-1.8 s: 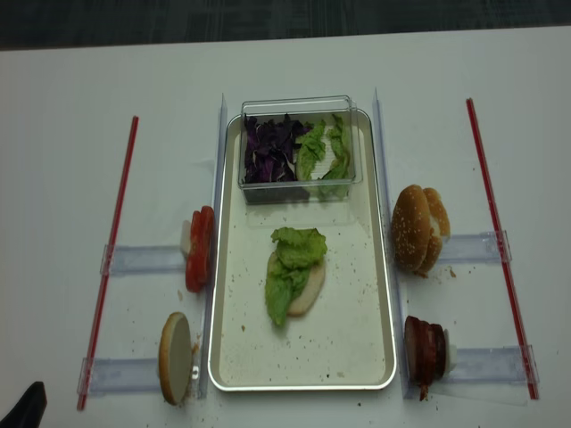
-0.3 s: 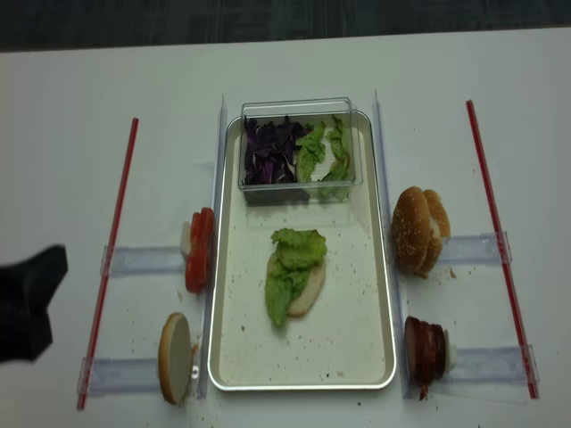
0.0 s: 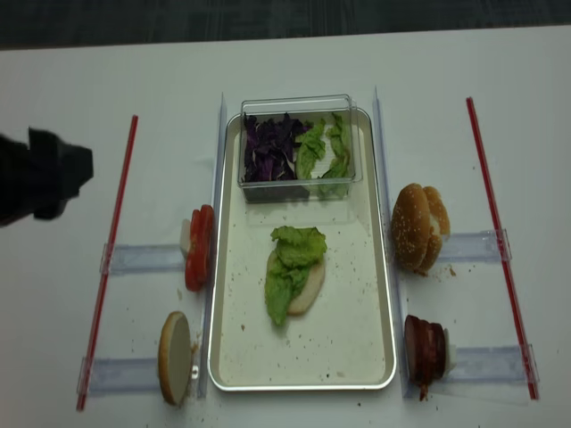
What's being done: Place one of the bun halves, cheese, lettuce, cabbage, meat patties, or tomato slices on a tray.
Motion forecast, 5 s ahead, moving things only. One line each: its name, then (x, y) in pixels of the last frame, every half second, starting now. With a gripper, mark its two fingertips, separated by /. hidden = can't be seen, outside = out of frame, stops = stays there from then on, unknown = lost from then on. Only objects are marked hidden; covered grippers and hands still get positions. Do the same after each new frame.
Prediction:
black robot gripper: (91, 164)/(61, 210) (146, 188)/(97, 195) (160, 211)/(118, 215) (180, 225)/(140, 225) (201, 238)/(162, 235) (212, 247)/(174, 242) (221, 254)/(183, 248) (226, 259)/(191, 252) (221, 258)/(194, 253) (211, 256)/(197, 253) (206, 254)/(198, 253)

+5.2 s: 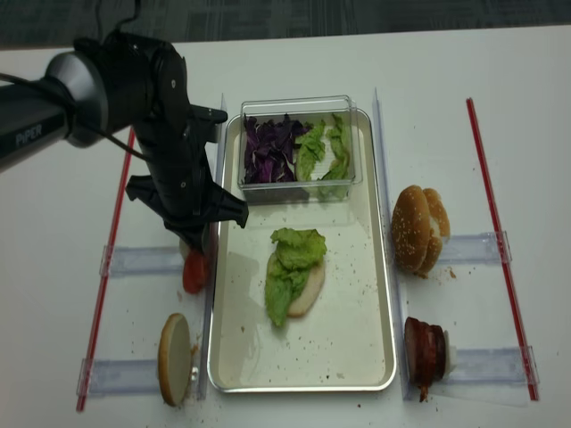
red tomato slice: (201, 246) (204, 222) (212, 184) (241, 189) (291, 181) (311, 178) (312, 223) (305, 243) (296, 266) (301, 258) (302, 262)
black robot gripper: (205, 254)/(198, 253) (205, 229)/(198, 228) (214, 190)/(207, 189) (243, 195)/(238, 193) (289, 188)/(289, 183) (308, 186)/(313, 180) (309, 231)/(314, 225) (298, 249)/(304, 243) (289, 270)/(294, 265) (293, 264)/(300, 259) (294, 268)/(300, 263)

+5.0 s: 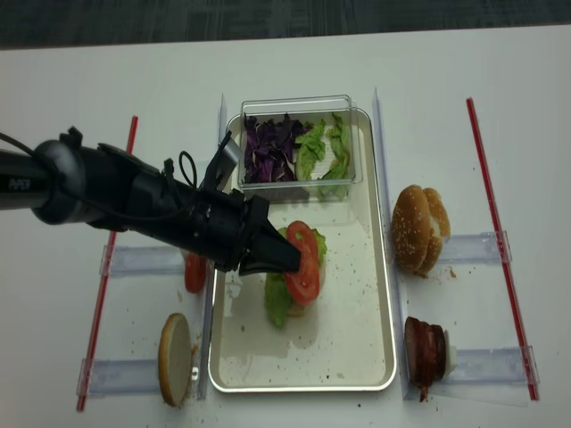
black robot gripper: (294, 268)/(300, 263) (293, 278)/(299, 273) (294, 276)/(300, 271) (292, 271)/(298, 265) (290, 265)/(297, 260) (287, 267)/(299, 258) (284, 270)/(303, 257) (283, 275)/(307, 259) (281, 279)/(308, 263) (273, 260)/(299, 242) (275, 239)/(298, 222)

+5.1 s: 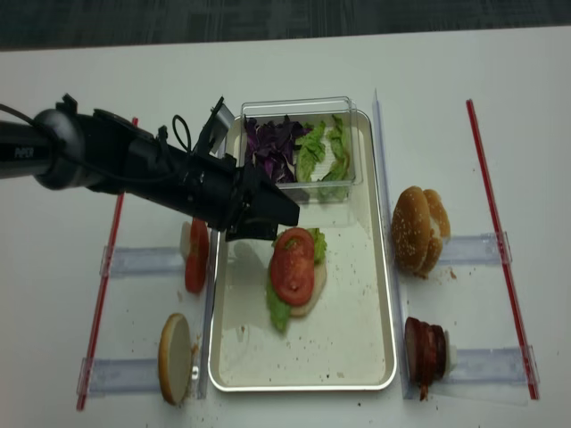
black robot gripper: (276, 234)/(298, 218) (277, 218)/(300, 199) (268, 185)/(293, 166) (228, 154)/(260, 146) (186, 137)/(226, 138) (152, 139)/(194, 147) (138, 139)/(181, 146) (89, 133)/(133, 138) (90, 134)/(131, 137) (90, 135)/(129, 137) (71, 149)/(114, 150)

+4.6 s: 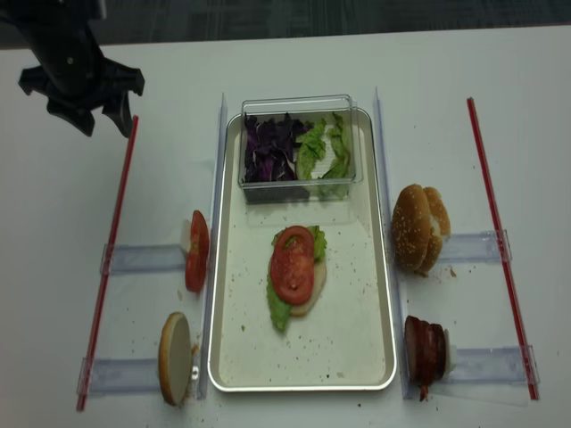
black robot gripper: (90, 136)/(128, 136) (67, 152)/(110, 154) (43, 168)/(91, 171) (39, 241)/(79, 229) (42, 332)/(69, 299) (44, 423)/(58, 369) (41, 426)/(48, 379) (40, 426)/(42, 380) stops

